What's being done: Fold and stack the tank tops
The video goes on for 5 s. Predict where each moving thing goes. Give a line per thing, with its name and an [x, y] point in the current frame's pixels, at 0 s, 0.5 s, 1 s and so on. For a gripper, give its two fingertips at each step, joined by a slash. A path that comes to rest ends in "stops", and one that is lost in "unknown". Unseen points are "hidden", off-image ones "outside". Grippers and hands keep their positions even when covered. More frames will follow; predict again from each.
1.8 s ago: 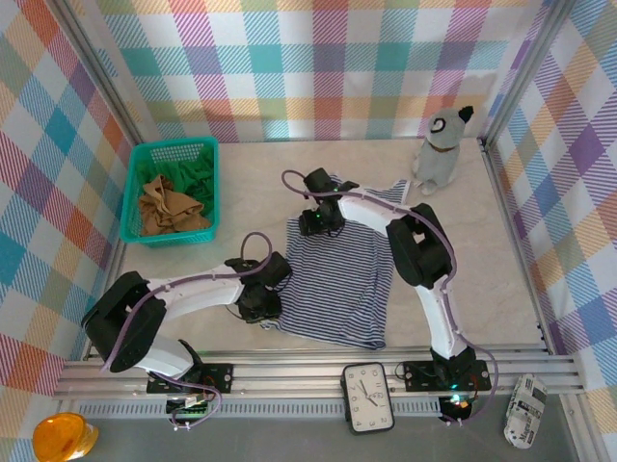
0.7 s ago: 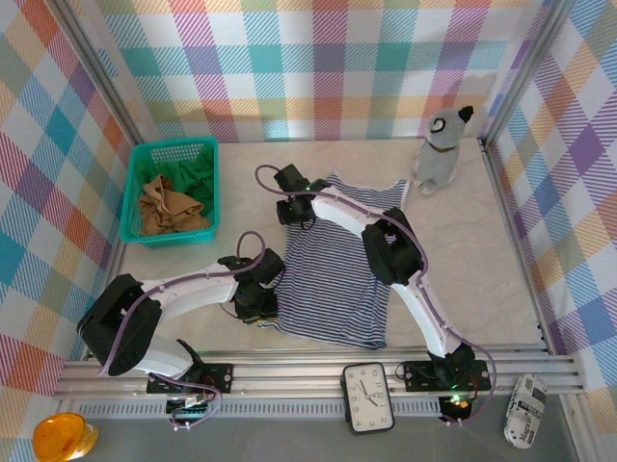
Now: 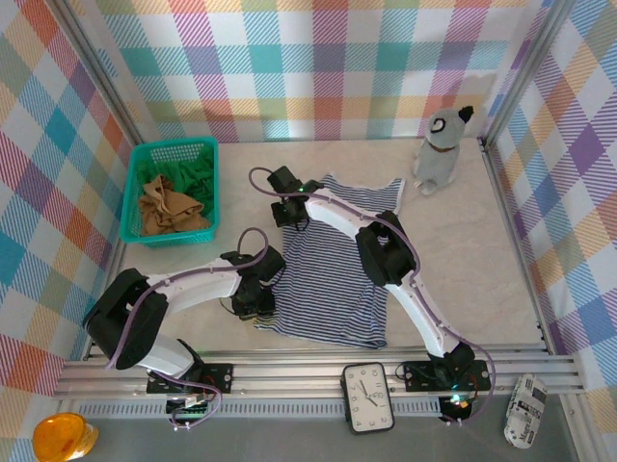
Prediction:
robot's left gripper: [256, 316]/[264, 314] [256, 315]/[256, 315] [256, 308]/[256, 308] [283, 315]/[283, 315] [296, 327]/[297, 327] [295, 331]/[303, 335] [293, 302]/[310, 304] [301, 301]/[315, 301] [303, 309]/[317, 308] stops
robot's right gripper: [283, 218]/[285, 217] [280, 218]/[281, 218] [283, 208]/[285, 208] [309, 213]/[311, 213] [324, 230]/[325, 231] [329, 229]/[332, 230] [331, 218]/[338, 219] [305, 201]/[313, 203] [299, 195]/[311, 193] [311, 198]/[313, 198] [322, 187]/[323, 188]

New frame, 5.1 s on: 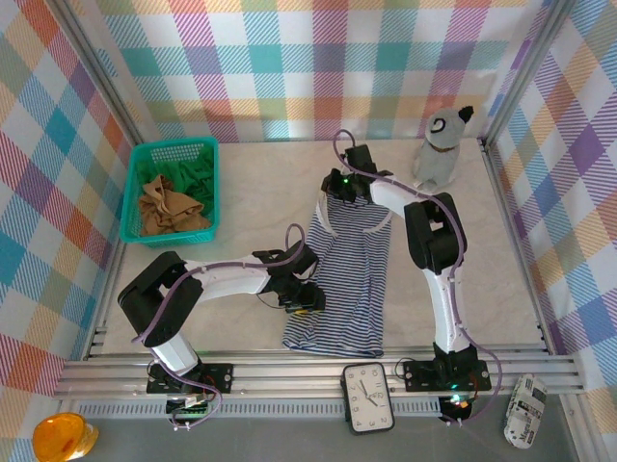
blue and white striped tank top: [346, 271] [347, 271] [347, 271] [346, 269] [345, 267] [329, 243] [321, 237] [321, 237] [322, 237] [327, 240] [332, 239]
robot's left gripper: [307, 311]/[320, 310] [308, 312]/[322, 311] [309, 312]/[322, 311] [309, 311]/[323, 311] [308, 309]/[322, 309] [299, 283]/[313, 281] [274, 277]/[291, 277] [264, 307]/[281, 305] [266, 308]/[281, 306] [272, 298]/[274, 298] [268, 283]/[270, 283]
robot's right gripper: [322, 188]/[324, 189] [325, 193]/[329, 195] [345, 181]/[351, 185] [366, 216]/[376, 221] [362, 224]/[372, 229] [337, 200]/[351, 205] [344, 216]/[360, 211] [341, 303]/[348, 285] [346, 318]/[347, 300] [343, 313]/[343, 311] [335, 309]/[335, 306]

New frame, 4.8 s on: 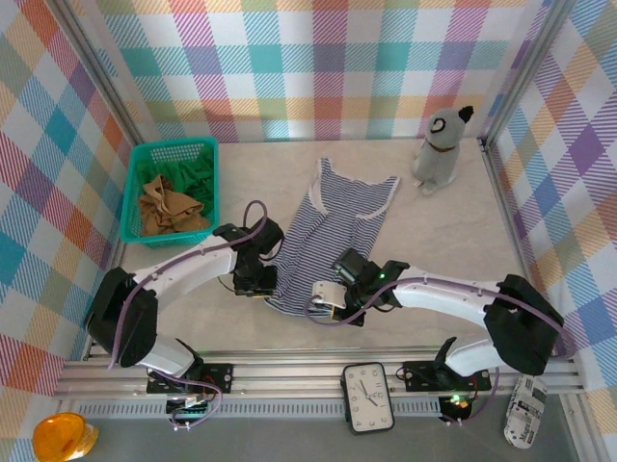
blue and white striped tank top: [331, 242] [335, 234] [339, 227] [341, 224] [342, 223] [342, 222] [343, 218] [344, 211] [347, 201] stops
robot's left gripper: [263, 294]/[266, 294] [291, 246]/[295, 246] [302, 215]/[306, 215] [302, 218]/[313, 218] [308, 222]/[318, 222] [314, 223]/[314, 223] [314, 213]/[314, 213] [309, 193]/[309, 193] [311, 193]/[311, 193] [305, 182]/[315, 181] [289, 211]/[303, 210]
robot's right gripper: [334, 315]/[334, 313] [346, 272]/[347, 270] [359, 243]/[360, 241] [364, 236]/[365, 234] [365, 238]/[366, 236] [366, 238]/[367, 237] [367, 236]/[369, 234] [372, 220]/[374, 218] [376, 216]/[379, 214] [383, 202]/[392, 196] [356, 223]/[368, 209]

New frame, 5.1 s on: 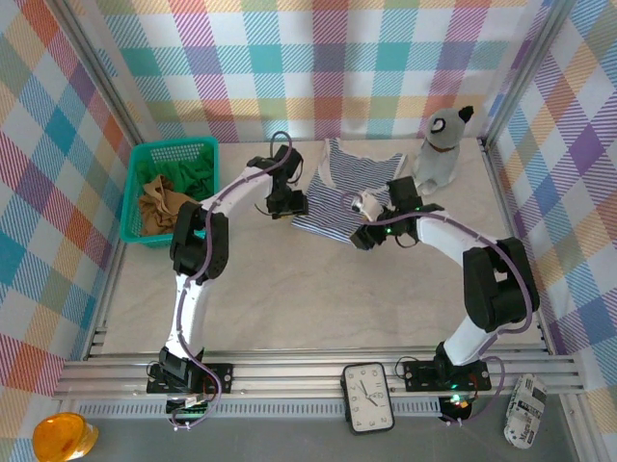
blue and white striped tank top: [348, 196] [349, 196] [344, 203] [316, 241] [300, 269] [297, 278] [297, 278] [294, 279] [300, 267] [301, 263] [301, 262]
robot's left gripper: [288, 217]/[302, 215] [294, 223]/[306, 221] [296, 224]/[296, 224] [258, 258]/[258, 258] [241, 266]/[242, 266] [269, 239]/[269, 239] [253, 248]/[253, 248] [261, 246]/[261, 246] [275, 230]/[275, 230] [271, 217]/[284, 216] [262, 215]/[279, 213]
robot's right gripper: [352, 236]/[363, 222] [356, 254]/[363, 238] [359, 244]/[359, 242] [334, 286]/[334, 285] [318, 297]/[319, 296] [335, 264]/[336, 263] [321, 287]/[321, 286] [327, 271]/[328, 270] [336, 255]/[338, 254] [349, 245]/[355, 240] [340, 265]/[351, 261]

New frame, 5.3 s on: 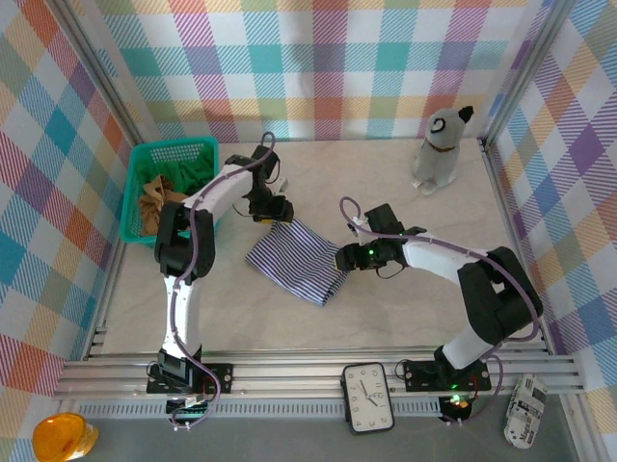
blue and white striped tank top: [301, 262] [300, 260] [301, 259] [284, 249] [279, 241] [277, 240] [289, 239] [308, 237] [312, 237] [308, 238] [322, 228]
robot's left gripper: [272, 222]/[287, 222] [288, 216]/[296, 216] [287, 215]/[287, 215] [263, 208]/[263, 208] [256, 206]/[256, 206] [229, 206]/[243, 206] [234, 218]/[249, 219] [260, 228]/[275, 224] [266, 216]/[283, 211] [276, 224]/[288, 221] [296, 213]/[297, 213]
robot's right gripper: [337, 264]/[353, 262] [341, 262]/[351, 262] [342, 251]/[343, 251] [331, 245]/[333, 245] [328, 228]/[334, 229] [301, 230]/[313, 226] [312, 238]/[324, 233] [346, 230]/[364, 225] [346, 232]/[365, 233] [338, 233]/[350, 232] [357, 218]/[362, 218]

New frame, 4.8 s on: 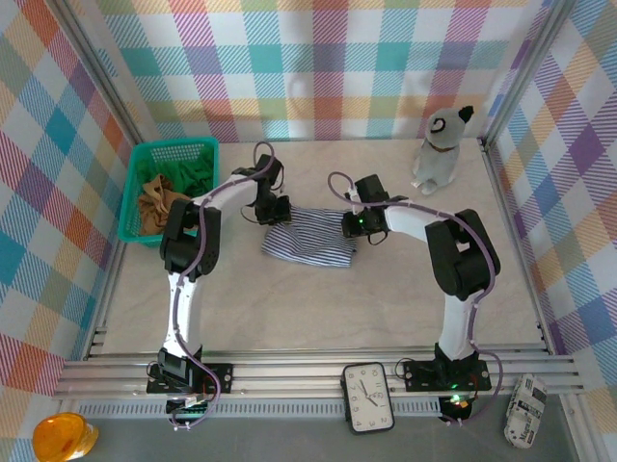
blue and white striped tank top: [310, 237] [338, 214] [356, 199] stops
brown tank top: [170, 209] [170, 209] [170, 209] [170, 209] [170, 209] [170, 209] [169, 201] [219, 160] [307, 228] [327, 249] [329, 250]
robot's left gripper: [285, 223]/[287, 222] [315, 198]/[316, 198] [331, 187]/[333, 186] [308, 181]/[324, 179] [181, 190]/[205, 184] [161, 218]/[179, 212] [167, 182]/[168, 181] [188, 99]/[189, 99] [303, 204]/[304, 204] [330, 236]/[338, 235] [288, 235]/[305, 233]
robot's right gripper: [347, 229]/[352, 228] [370, 199]/[375, 200] [388, 183]/[395, 185] [380, 173]/[399, 175] [318, 211]/[341, 205] [302, 221]/[325, 213] [307, 215]/[330, 207] [316, 202]/[338, 192] [340, 241]/[359, 228] [346, 258]/[364, 252] [355, 248]/[368, 246]

